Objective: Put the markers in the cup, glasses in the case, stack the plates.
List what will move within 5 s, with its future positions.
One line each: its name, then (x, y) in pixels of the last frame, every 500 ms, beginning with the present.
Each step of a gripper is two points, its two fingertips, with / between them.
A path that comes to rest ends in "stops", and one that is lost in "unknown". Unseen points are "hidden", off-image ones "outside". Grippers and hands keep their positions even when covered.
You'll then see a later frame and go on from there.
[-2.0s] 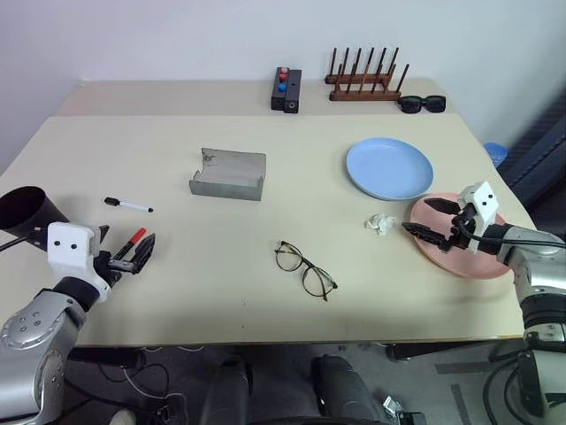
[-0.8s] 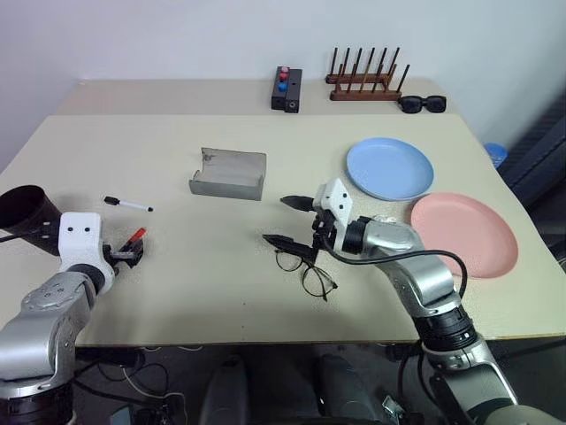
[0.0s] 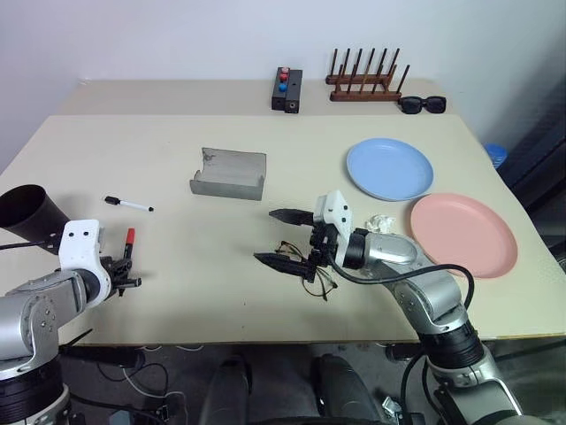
red-capped marker: (128, 250) (34, 116) hidden hidden (43, 206) (33, 209) (28, 211) (27, 211) (26, 212) (31, 206) (31, 206)
white marker with black cap: (128, 205) (128, 205) (128, 205) (128, 205) (128, 205) hidden hidden hidden (68, 103) hidden hidden
left gripper: (123, 260)/(129, 262) (46, 142)/(55, 140) (0, 202)/(4, 198) (7, 202)/(17, 198) (3, 204)/(37, 194) (68, 200)/(104, 185) (100, 190)/(125, 180) (90, 155)/(106, 149) (80, 120)/(88, 117) (4, 218)/(11, 213) (7, 221)/(16, 217)
right gripper: (269, 213)/(254, 255) (258, 194)/(242, 239) (255, 181)/(234, 222) (249, 174)/(229, 217) (249, 174)/(228, 216) (253, 177)/(233, 219) (261, 185)/(243, 225) (260, 191)/(243, 231) (259, 196)/(242, 236) (251, 175)/(233, 214) (249, 177)/(231, 217)

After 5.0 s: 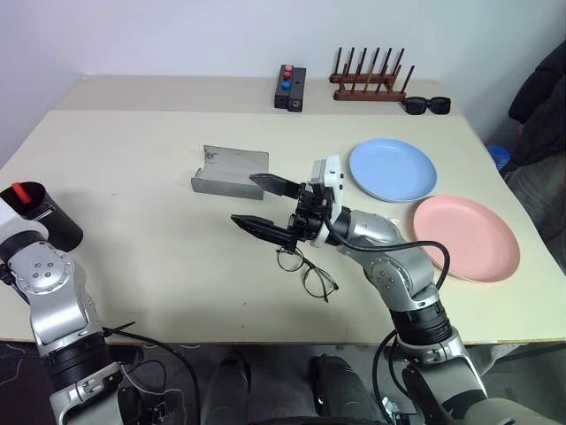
gray glasses case: (233, 173) (233, 173) (233, 173) (233, 173) (228, 176) (233, 216) (228, 223) (226, 227) stops
left gripper: (7, 221)/(16, 217) (3, 226)/(31, 209) (96, 151)/(159, 145) (202, 166)/(227, 187) (228, 194)/(233, 199) (225, 230)/(232, 239) (224, 241)/(230, 256) (228, 249)/(232, 270) (235, 252)/(242, 276) (237, 249)/(245, 272) (238, 247)/(246, 269)
right gripper: (249, 177)/(231, 217) (250, 177)/(231, 216) (257, 177)/(240, 218) (315, 190)/(302, 231) (325, 195)/(310, 236) (318, 204)/(304, 245) (315, 225)/(299, 258) (316, 241)/(299, 263) (311, 257)/(302, 262) (317, 254)/(313, 257) (318, 255)/(314, 259)

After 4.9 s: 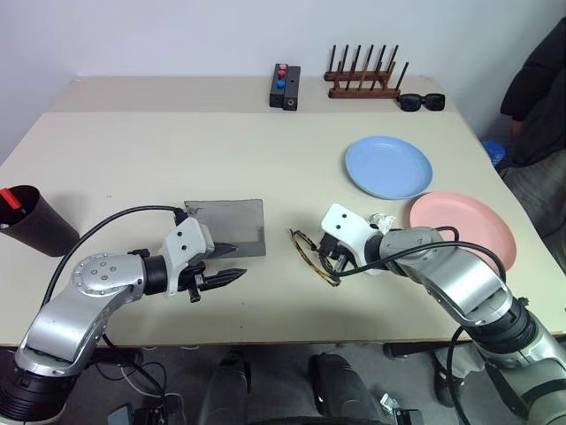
tortoiseshell eyeglasses: (315, 258) (299, 276) (302, 271) (313, 239) (317, 228) (317, 228) (317, 226) (317, 222) (317, 220) (325, 227) (330, 243)
left gripper: (239, 247)/(247, 270) (233, 244)/(243, 267) (232, 244)/(243, 267) (232, 243)/(244, 265) (233, 242)/(244, 263) (229, 240)/(241, 262) (227, 240)/(239, 261) (227, 239)/(239, 261) (226, 239)/(239, 260) (224, 237)/(236, 258) (221, 236)/(234, 257)
right gripper: (323, 251)/(318, 255) (301, 269)/(296, 273) (306, 263)/(301, 266) (318, 233)/(314, 236) (328, 201)/(322, 235) (319, 212)/(324, 252) (317, 217)/(325, 247) (320, 220)/(325, 236) (321, 222)/(324, 227) (330, 229)/(333, 232) (336, 242)/(338, 245)

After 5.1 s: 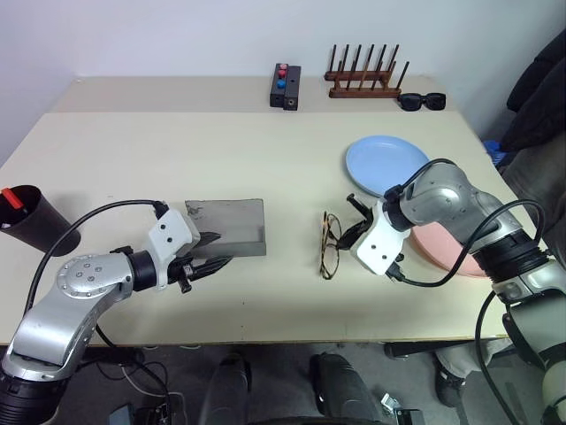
tortoiseshell eyeglasses: (330, 245) (335, 254) (321, 258) (318, 259) (314, 258) (306, 254) (306, 240) (306, 238) (305, 237) (308, 232) (311, 228)
right gripper: (336, 244)/(339, 248) (339, 251)/(342, 255) (322, 254)/(333, 260) (294, 252)/(326, 268) (284, 247)/(317, 272) (271, 227)/(298, 259) (271, 208)/(295, 244) (294, 190)/(300, 232) (312, 198)/(312, 236) (320, 187)/(314, 223) (328, 176)/(316, 210)

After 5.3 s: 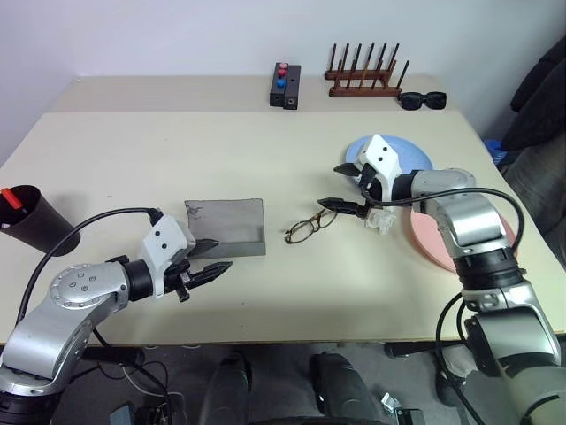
red-capped marker: (25, 212) (23, 214) (21, 216) (16, 220) (13, 222) stops
tortoiseshell eyeglasses: (312, 225) (311, 225) (309, 224) (306, 223) (304, 223) (304, 223) (303, 222) (301, 219) (275, 205) (228, 212) (217, 219)
left gripper: (219, 242)/(233, 263) (218, 243)/(232, 264) (218, 243)/(232, 264) (217, 242)/(231, 262) (216, 241)/(230, 261) (216, 241)/(230, 261) (216, 241)/(230, 261) (213, 238)/(227, 259) (173, 251)/(191, 269) (148, 265)/(167, 279) (149, 270)/(169, 284)
right gripper: (333, 169)/(317, 201) (325, 191)/(320, 212) (306, 212)/(319, 232) (308, 223)/(317, 234) (302, 226)/(309, 238) (296, 219)/(306, 238) (300, 219)/(307, 231) (304, 223)/(308, 227) (282, 202)/(284, 207) (237, 206)/(240, 210) (222, 216)/(226, 219)

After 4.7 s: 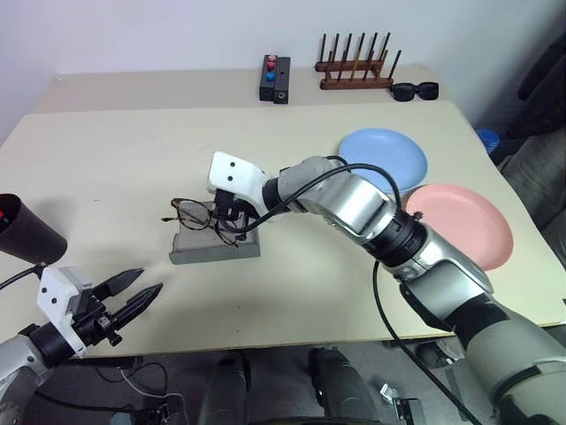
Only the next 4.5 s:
tortoiseshell eyeglasses: (205, 221) (225, 218) (223, 220) (222, 227) (215, 237) stops
left gripper: (144, 269)/(163, 283) (153, 271)/(172, 285) (154, 272)/(172, 286) (151, 274)/(170, 289) (147, 276)/(165, 290) (147, 267)/(165, 281) (150, 259)/(169, 272) (156, 253)/(175, 267) (164, 215)/(178, 222) (193, 174)/(198, 178)
right gripper: (215, 215)/(218, 219) (227, 216)/(231, 220) (227, 218)/(230, 221) (228, 223)/(232, 228) (222, 223)/(233, 234) (222, 199)/(243, 225) (224, 210)/(236, 229) (228, 224)/(230, 233) (233, 207)/(235, 211) (274, 223)/(274, 227)

